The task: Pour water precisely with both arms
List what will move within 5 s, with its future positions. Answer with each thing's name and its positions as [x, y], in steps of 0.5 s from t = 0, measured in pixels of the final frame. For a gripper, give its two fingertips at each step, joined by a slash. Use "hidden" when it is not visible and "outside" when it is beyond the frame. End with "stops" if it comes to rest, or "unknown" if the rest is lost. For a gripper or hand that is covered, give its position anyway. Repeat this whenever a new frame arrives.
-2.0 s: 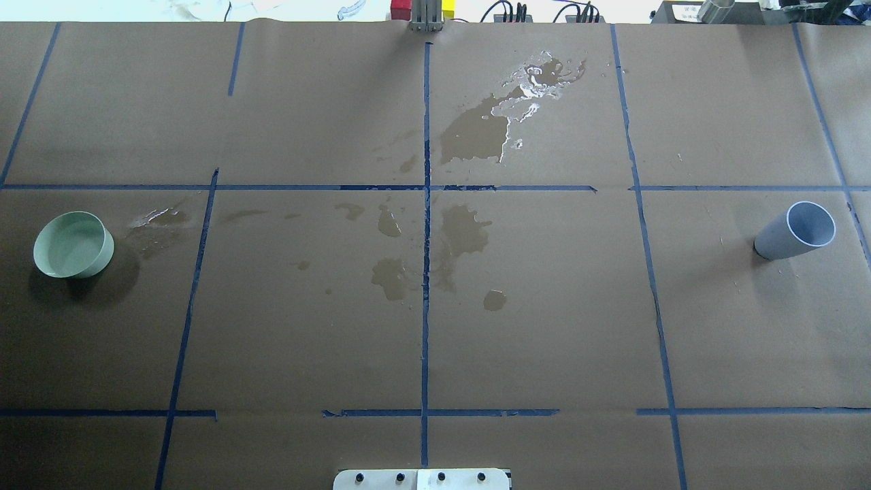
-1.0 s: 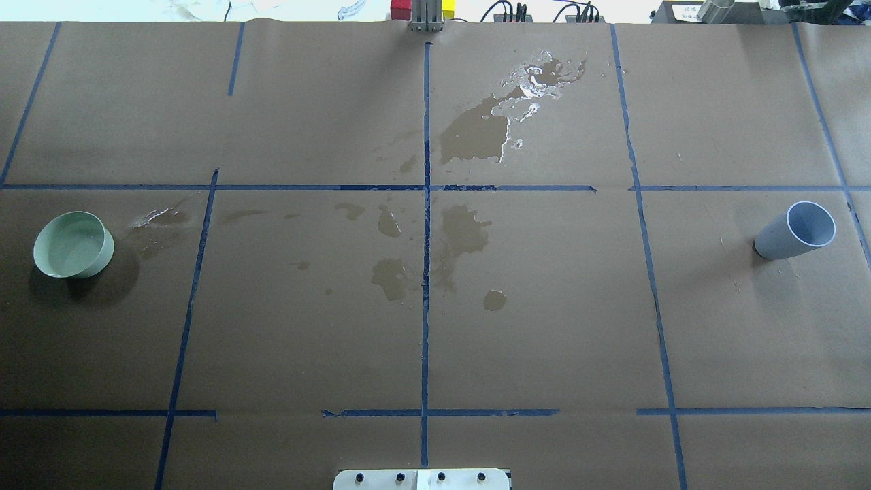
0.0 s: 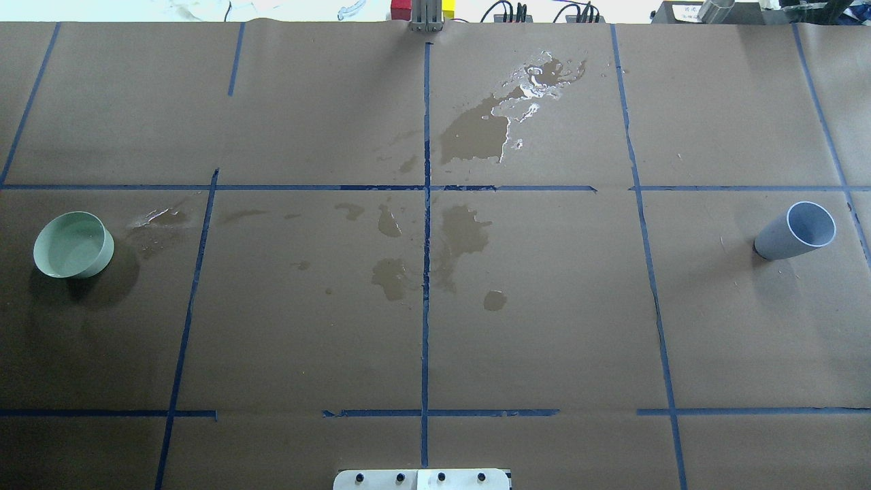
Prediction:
light green bowl: [74, 245] [74, 245] [75, 245] [87, 240] [116, 223] [198, 203] [304, 221] [381, 228] [414, 236] [423, 240] [423, 241]
robot's left gripper: outside outside/[44, 242] [21, 252]/[61, 251] [45, 253]/[51, 253] [80, 230]/[82, 230] [166, 210]/[168, 209] [276, 229]/[277, 228] [349, 235]/[351, 235] [383, 241]/[384, 241] [388, 248]/[391, 248] [381, 245]/[409, 244]

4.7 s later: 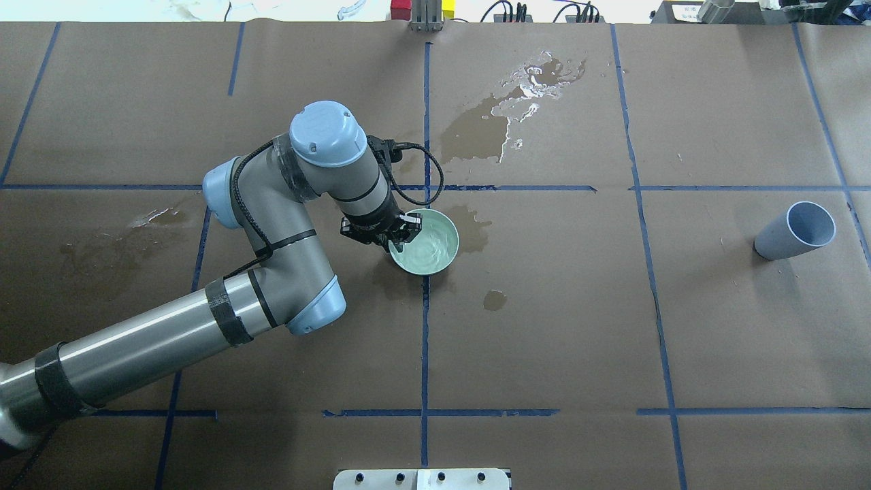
robot's left gripper: [390, 248]/[395, 248] [375, 239]/[418, 238] [364, 220]/[414, 216] [317, 211]/[369, 205] [288, 207]/[340, 200] [281, 209]/[333, 202] stops
robot's right gripper: outside outside outside outside [846, 256]/outside [833, 245]/outside [827, 246]/outside [815, 251]/[863, 248] [797, 254]/[848, 251] [779, 255]/[832, 252] [773, 253]/[825, 251]

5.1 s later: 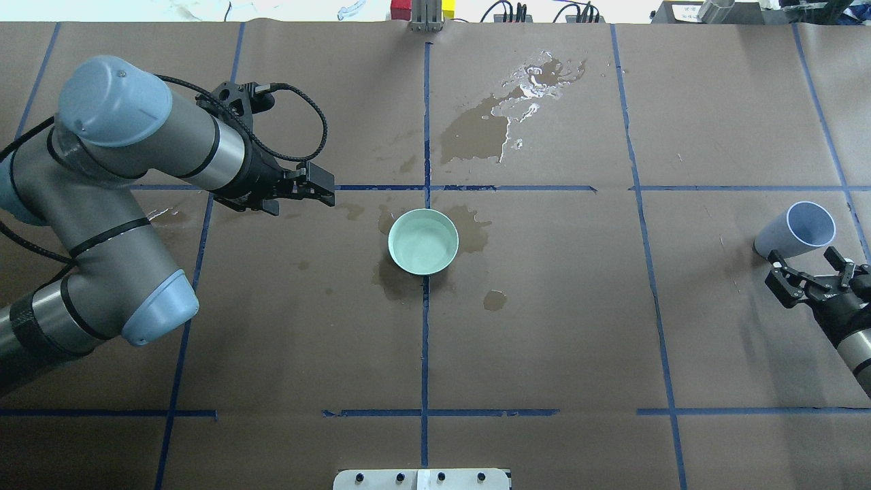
tall blue cup: [795, 230] [795, 230] [795, 230] [795, 230] [792, 227] [790, 224] [785, 219] [770, 192] [722, 167] [655, 151] [591, 166]
robot's right gripper: [771, 253]/[823, 251] [758, 253]/[809, 250] [763, 251]/[814, 249] [767, 241]/[818, 240] [762, 232]/[812, 232] [761, 224]/[811, 224] [753, 212]/[795, 213] [747, 189]/[791, 185] [697, 168]/[740, 161] [622, 152]/[665, 141] [544, 173]/[584, 158]

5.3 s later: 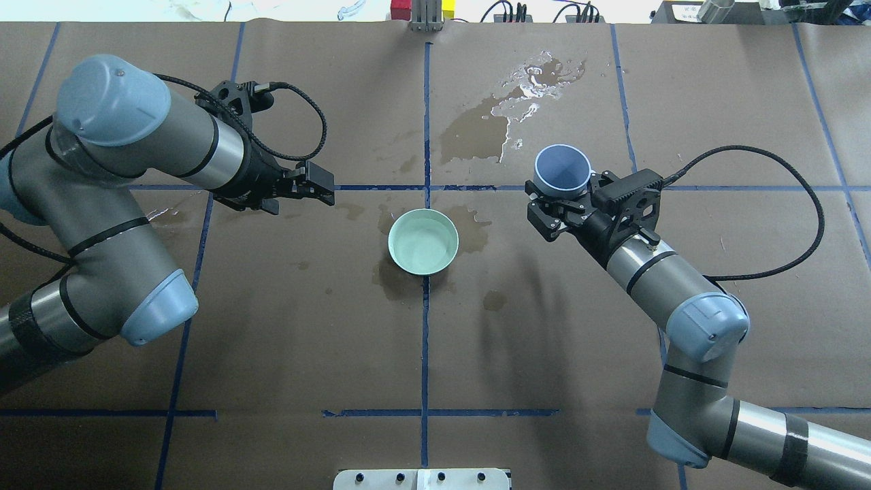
tall blue cup: [561, 176] [526, 178] [498, 178] [477, 189] [480, 202] [481, 208] stops
robot's right gripper: [527, 182]/[567, 166] [498, 187]/[538, 167] [475, 189]/[514, 163] [458, 202]/[490, 169] [459, 215]/[481, 178] [466, 220]/[477, 182] [469, 219]/[472, 181] [471, 222]/[467, 185] [475, 222]/[466, 186] [470, 223]/[473, 186] [459, 219]/[479, 183]

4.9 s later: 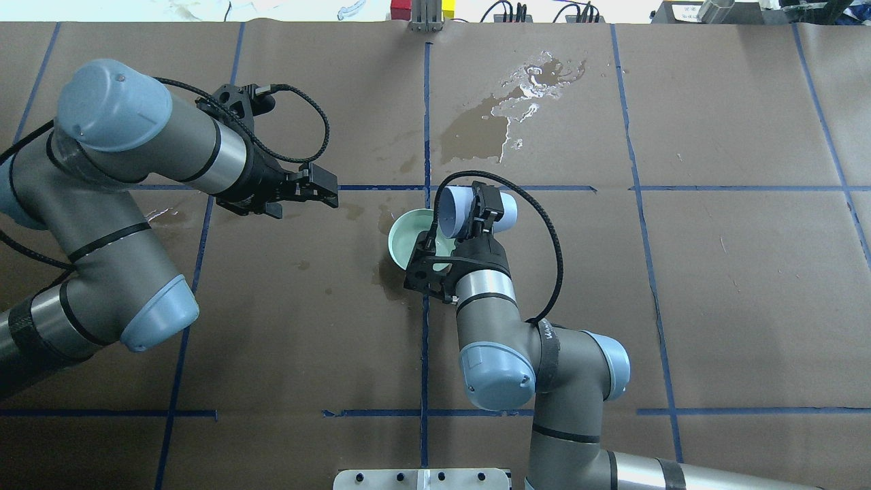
tall blue cup: [478, 211] [475, 206] [492, 204] [593, 215] [696, 226] [777, 236] [801, 242] [797, 244] [794, 247] stops
robot's right gripper: [460, 219]/[477, 183] [455, 216]/[490, 188] [468, 208]/[514, 197] [540, 216]/[585, 210] [652, 225]/[695, 222] [750, 231]/[791, 231] [772, 235]/[813, 236] [763, 236]/[803, 236] [762, 238]/[809, 239] [771, 238]/[817, 239] [778, 233]/[823, 233]

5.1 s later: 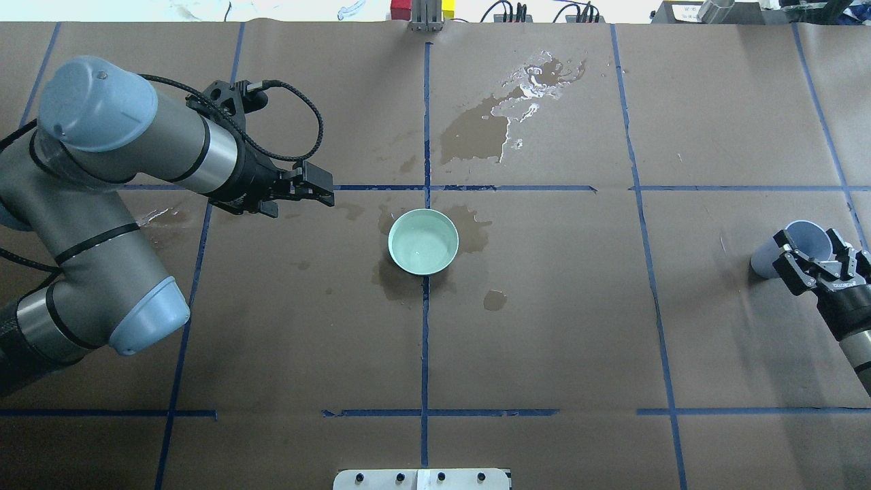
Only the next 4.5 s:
robot's left gripper: [277, 211]/[330, 200] [278, 217]/[330, 207] [293, 231]/[345, 221] [315, 240]/[366, 228] [342, 239]/[391, 229] [358, 241]/[406, 230] [371, 247]/[401, 240] [380, 256]/[398, 252] [385, 261]/[395, 259] [389, 261]/[391, 260]
robot's right gripper: [779, 232]/[824, 231] [790, 220]/[835, 220] [811, 193]/[855, 194] [850, 172]/outside outside outside outside outside outside outside

